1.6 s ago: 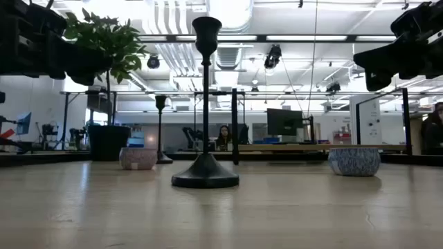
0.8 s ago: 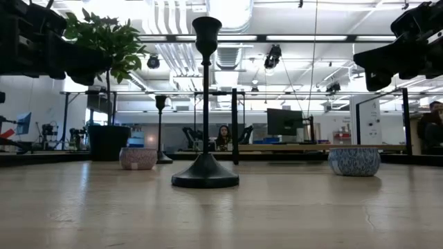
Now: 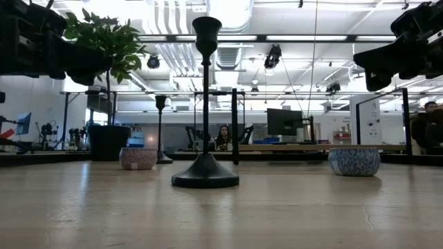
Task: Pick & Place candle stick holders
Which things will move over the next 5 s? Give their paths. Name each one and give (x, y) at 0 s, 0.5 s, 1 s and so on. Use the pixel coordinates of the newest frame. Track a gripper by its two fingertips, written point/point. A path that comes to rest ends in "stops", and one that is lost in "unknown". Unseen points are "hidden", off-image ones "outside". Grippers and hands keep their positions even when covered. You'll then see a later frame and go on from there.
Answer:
robot's left gripper: (114, 72)/(106, 67) (114, 72)/(106, 67) (115, 74)/(109, 60) (118, 76)/(114, 68) (126, 103)/(129, 102) (133, 110)/(137, 109) (138, 116)/(143, 115) (149, 123)/(155, 123) (157, 128)/(164, 129) (160, 128)/(162, 128) (163, 130)/(163, 130)

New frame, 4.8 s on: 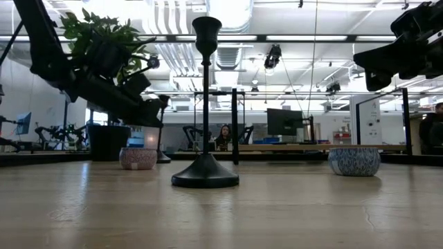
black candlestick holder: (160, 131) (159, 131) (159, 131) (159, 131) (159, 131) (161, 130) (167, 124) (174, 93) (180, 52) (192, 24) (218, 16)
robot's left gripper: (161, 128)/(162, 128) (164, 130)/(164, 130) (155, 145)/(155, 145) (151, 134)/(157, 134) (158, 124)/(165, 125) (168, 129)/(168, 129) (172, 124)/(172, 124) (178, 90)/(178, 89) (184, 45)/(185, 44) (195, 4)/(195, 2) outside
robot's right gripper: (353, 59)/(353, 59) (353, 59)/(353, 59) (353, 59)/(353, 59) (353, 59)/(353, 59) (353, 59)/(353, 59) (354, 59)/(353, 59) (353, 59)/(353, 59) (353, 45)/(353, 45) (357, 1)/(357, 1) outside outside/(268, 2)

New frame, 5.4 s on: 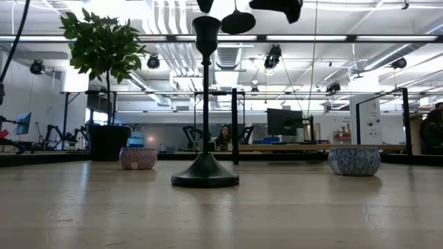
black candlestick holder: (237, 13) (239, 14) (241, 13) (263, 13) (300, 17) (317, 19) (327, 22) (339, 30) (347, 53) (346, 72) (334, 85)
robot's left gripper: outside outside outside outside outside (192, 9)/(193, 1) (183, 27)/(184, 20) (169, 47)/(170, 43) (166, 61)/(167, 57) stops
robot's right gripper: outside/(248, 6) outside/(232, 1) outside outside (294, 8)/(294, 8) (312, 11)/(313, 11) (322, 10)/(322, 11) (334, 34)/(334, 34) (342, 56)/(343, 56) (346, 80)/(346, 80) (331, 92)/(331, 92)

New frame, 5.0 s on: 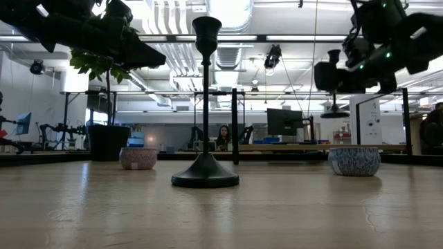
black candlestick holder: (334, 85) (325, 103) (325, 108) (322, 111) (321, 113) (320, 115) stops
robot's right gripper: (331, 92)/(331, 92) (322, 110)/(322, 110) (322, 113)/(322, 113) (320, 116)/(321, 116) (315, 120)/(315, 120) (318, 121)/(318, 121) (317, 125)/(317, 125) (317, 127)/(318, 127) (318, 130)/(321, 130) (318, 129)/(320, 129) (315, 126)/(315, 126)

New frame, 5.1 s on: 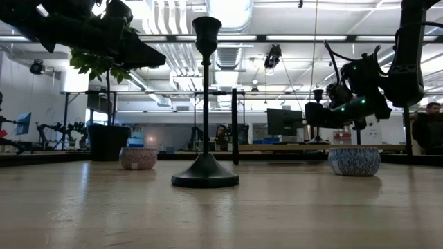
robot's right gripper: (316, 127)/(316, 127) (319, 127)/(319, 127) (322, 126)/(323, 126) (321, 126)/(322, 126) (319, 126)/(325, 126) (316, 123)/(326, 124) (318, 120)/(324, 121) (310, 114)/(314, 117) (290, 77)/(290, 80) (275, 29)/(275, 29) outside

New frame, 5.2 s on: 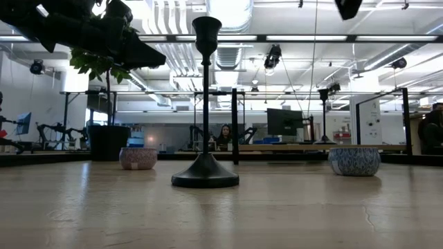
robot's left gripper: (165, 63)/(166, 59) (166, 62)/(167, 58) (166, 58)/(168, 51) (147, 46)/(145, 37) (66, 40)/(56, 22) outside (60, 22)/(51, 9) outside outside outside outside

